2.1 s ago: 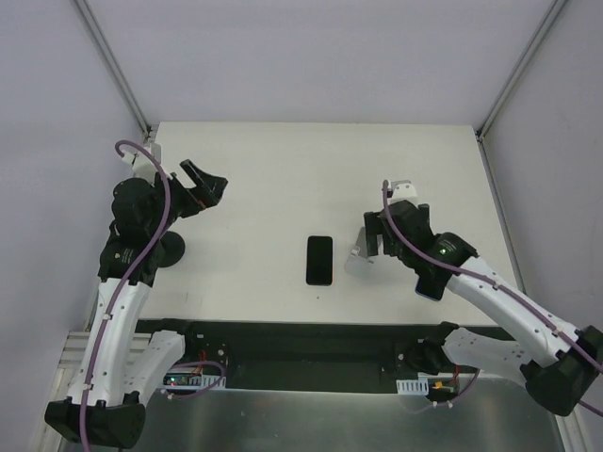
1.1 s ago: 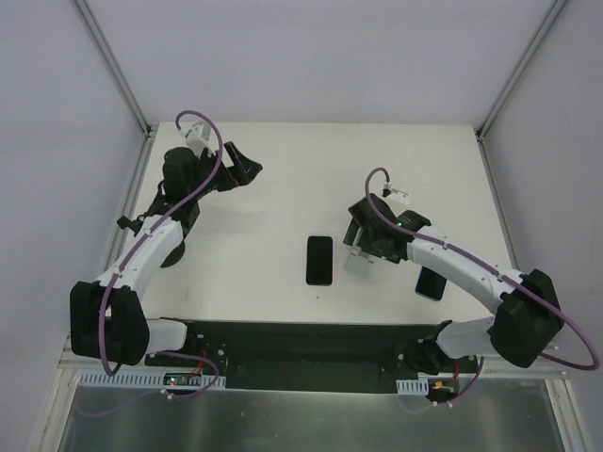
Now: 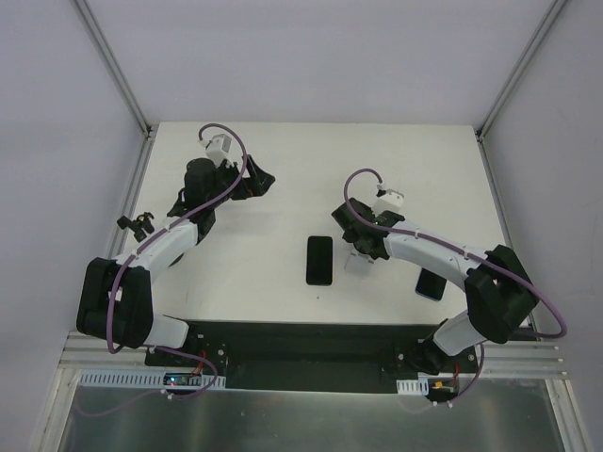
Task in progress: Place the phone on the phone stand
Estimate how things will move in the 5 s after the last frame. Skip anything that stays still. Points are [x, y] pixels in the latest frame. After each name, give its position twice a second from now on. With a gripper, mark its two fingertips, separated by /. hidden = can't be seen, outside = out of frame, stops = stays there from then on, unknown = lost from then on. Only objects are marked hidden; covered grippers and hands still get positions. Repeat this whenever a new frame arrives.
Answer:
silver phone stand: [361, 251] [369, 242] [379, 231] [387, 153] [393, 140] stops
robot's left gripper: [249, 178]/[274, 176] [249, 177]/[274, 175] [249, 176]/[274, 175] [255, 177]/[278, 177] [266, 180]/[289, 181] [266, 178]/[290, 179] [265, 177]/[289, 178] stops
robot's right gripper: [358, 234]/[383, 245] [360, 234]/[382, 242] [373, 211]/[396, 214] [383, 139]/[404, 140] [389, 130]/[408, 130] [387, 138]/[415, 140] [411, 207]/[443, 216] [416, 258]/[448, 269] [417, 266]/[447, 278] [420, 269]/[451, 281] [422, 269]/[448, 279]

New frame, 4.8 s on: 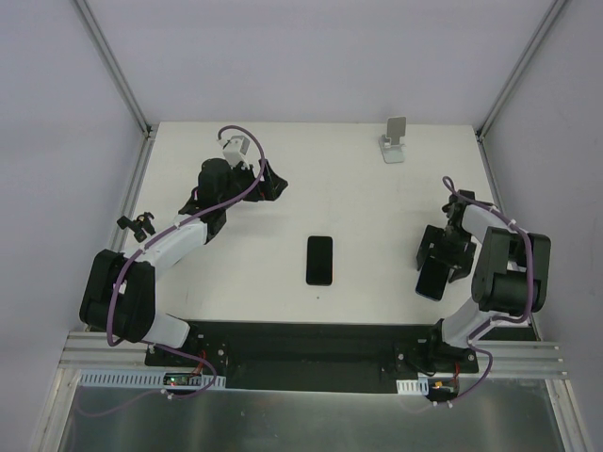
blue-edged phone: [433, 274] [433, 274] [430, 267] [430, 241] [420, 200] [406, 155] [396, 124] stops
robot's right gripper: [421, 269]/[450, 280] [424, 270]/[446, 278] [420, 263]/[441, 273] [422, 233]/[443, 242] [421, 162]/[442, 167] [397, 126]/[417, 125] [387, 124]/[407, 122] [390, 123]/[409, 121] [389, 123]/[409, 122] [388, 124]/[408, 124] [380, 132]/[408, 131]

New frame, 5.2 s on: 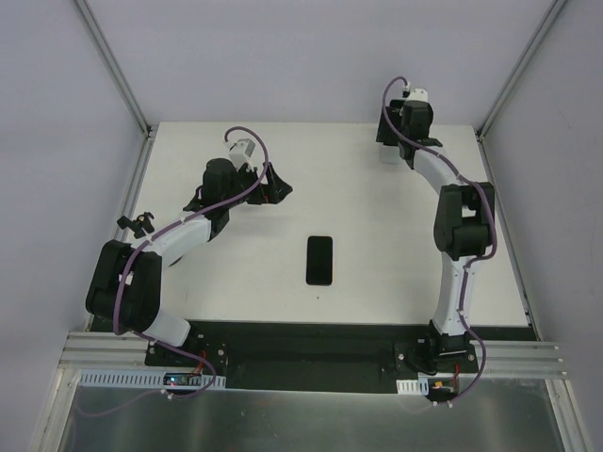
black round-base phone stand: [156, 241] [156, 241] [156, 241] [156, 241] [157, 241] [163, 238] [200, 227] [246, 215] [257, 212] stops
robot's left gripper: [268, 185]/[292, 187] [234, 192]/[260, 193] [167, 237]/[192, 212] [153, 255]/[162, 222] [143, 239]/[146, 214] [152, 233]/[152, 221] [205, 225]/[208, 214] [257, 206]/[260, 195] [251, 220]/[262, 194] [207, 232]/[233, 218] [196, 235]/[226, 224]
robot's right gripper: [383, 131]/[412, 133] [324, 185]/[354, 181] [285, 199]/[311, 184] [293, 190]/[320, 177] [312, 176]/[339, 168] [311, 175]/[337, 168] [308, 180]/[333, 172] [294, 191]/[316, 179] [282, 200]/[303, 186] [255, 217]/[279, 200] [251, 207]/[267, 198]

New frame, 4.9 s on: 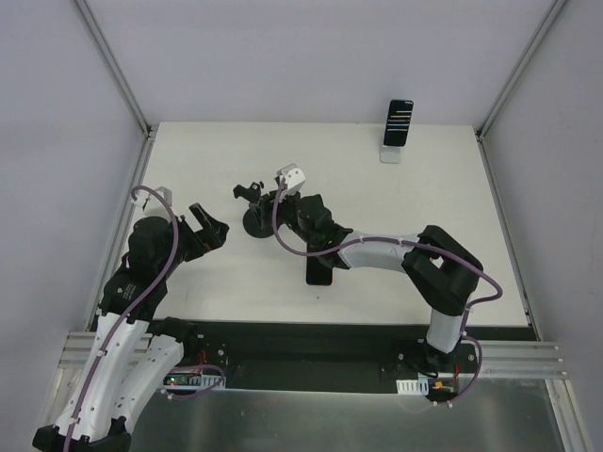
black round-base phone stand: [256, 212] [258, 211] [272, 206] [278, 213] [281, 220] stops
robot's left gripper: [197, 236]/[227, 225] [196, 234]/[227, 224] [215, 232]/[241, 224] [243, 226]/[264, 218] [246, 213]/[269, 205] [239, 218]/[260, 209] [223, 199]/[236, 182] [217, 202]/[237, 193] [217, 206]/[238, 197] stops
robot's right gripper: [250, 203]/[269, 193] [254, 206]/[261, 202] [274, 200]/[279, 196] [281, 203]/[284, 198] [280, 215]/[290, 197] [316, 238]/[343, 232] [313, 248]/[344, 250] [310, 262]/[340, 261] [308, 261]/[338, 261] [310, 261]/[340, 262] [314, 263]/[337, 262]

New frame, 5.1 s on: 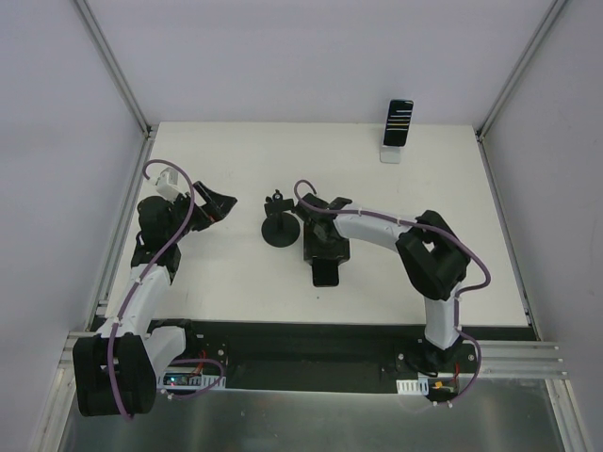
black phone: [324, 262] [332, 260] [334, 246] [332, 225] [336, 228] [339, 231] [295, 239] [241, 253] [236, 256] [243, 253] [250, 249]
robot's left gripper: [214, 207]/[235, 198] [218, 206]/[236, 197] [236, 201]/[252, 194] [305, 202]/[326, 208] [328, 208]/[339, 210] [341, 212]/[342, 212] [296, 218]/[297, 219] [227, 240]/[228, 241] [232, 233]/[234, 233] [235, 227]/[237, 227] [249, 230]/[251, 231]
robot's right gripper: [315, 263]/[338, 262] [324, 265]/[347, 263] [322, 249]/[344, 244] [322, 230]/[342, 221] [329, 237]/[349, 225] [332, 238]/[351, 225] [337, 247]/[365, 232] [295, 206]/[324, 197] [289, 208]/[303, 202] [288, 210]/[295, 207] [288, 206]/[294, 202]

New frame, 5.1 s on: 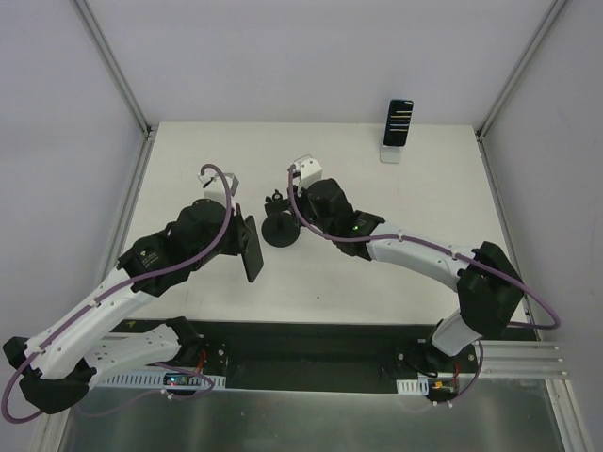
black round-base phone stand: [281, 220] [279, 220] [286, 232] [292, 239] stops
black phone: [251, 249] [268, 249] [315, 238] [322, 224] [314, 227] [305, 232] [308, 227] [311, 222] [315, 223] stops
robot's left gripper: [250, 231]/[251, 231] [266, 231]/[267, 232] [325, 231]/[325, 232] [326, 216]/[326, 218] [324, 217]/[324, 218] [300, 221]/[300, 222] [295, 210]/[295, 211] [311, 207]/[311, 208] [315, 205]/[316, 215] [325, 205]/[326, 212] [323, 203]/[323, 204]
robot's right gripper: [288, 204]/[293, 202] [290, 203]/[293, 202] [304, 207]/[305, 206] [304, 214]/[305, 212] [304, 214]/[305, 212] [297, 221]/[311, 204] [325, 231]/[339, 208] [307, 247]/[308, 239] [307, 248]/[307, 247] [306, 244]/[306, 242] [305, 247]/[306, 235]

